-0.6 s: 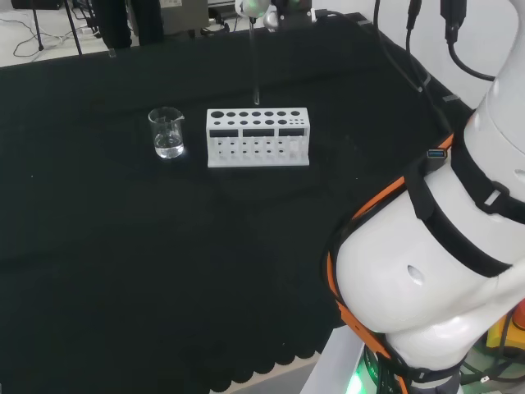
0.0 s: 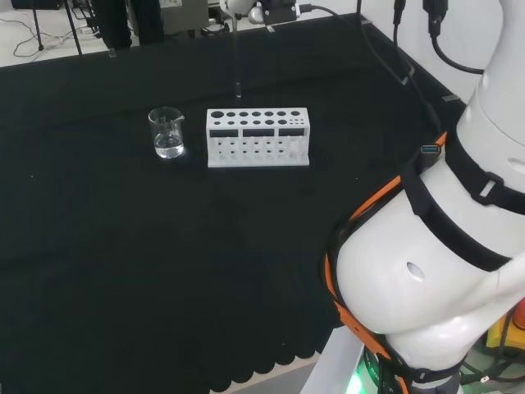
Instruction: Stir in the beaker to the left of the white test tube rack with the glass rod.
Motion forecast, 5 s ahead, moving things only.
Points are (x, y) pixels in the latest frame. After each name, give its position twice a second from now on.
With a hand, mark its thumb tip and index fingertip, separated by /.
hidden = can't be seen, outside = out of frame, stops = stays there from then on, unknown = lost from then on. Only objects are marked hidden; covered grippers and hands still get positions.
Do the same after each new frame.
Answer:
glass rod: (235, 49) (219, 41) (203, 34) (186, 37) (151, 47) (146, 51) (152, 61) (160, 79) (165, 92) (169, 102) (157, 109)
white robot hand: (237, 10)/(231, 13) outside outside outside (152, 2)/(145, 6) (147, 6)/(139, 11) (152, 15)/(145, 20) (162, 33)/(155, 38) (168, 48)/(161, 53) (172, 59)/(165, 64) (159, 66)/(153, 72)

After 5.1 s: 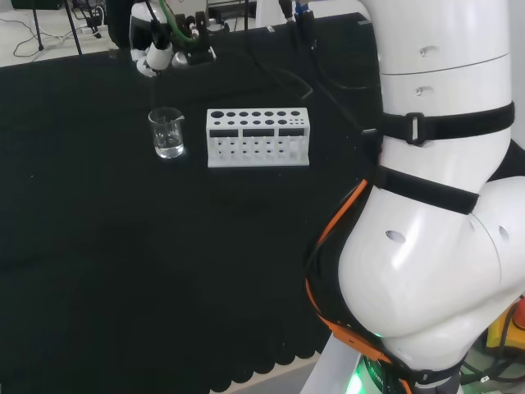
glass rod: (154, 110) (161, 106) (168, 102) (162, 102) (163, 96) (174, 99) (164, 104) (170, 102) (176, 101) (159, 106) (162, 118)
white robot hand: (156, 67)/(149, 73) (163, 63)/(156, 69) (170, 58)/(163, 65) (163, 60)/(157, 65) (164, 52)/(157, 58) (178, 56)/(172, 61) (165, 61)/(159, 67) (172, 59)/(166, 66) (179, 57)/(173, 64) (159, 63)/(153, 69) (158, 78)/(153, 85)

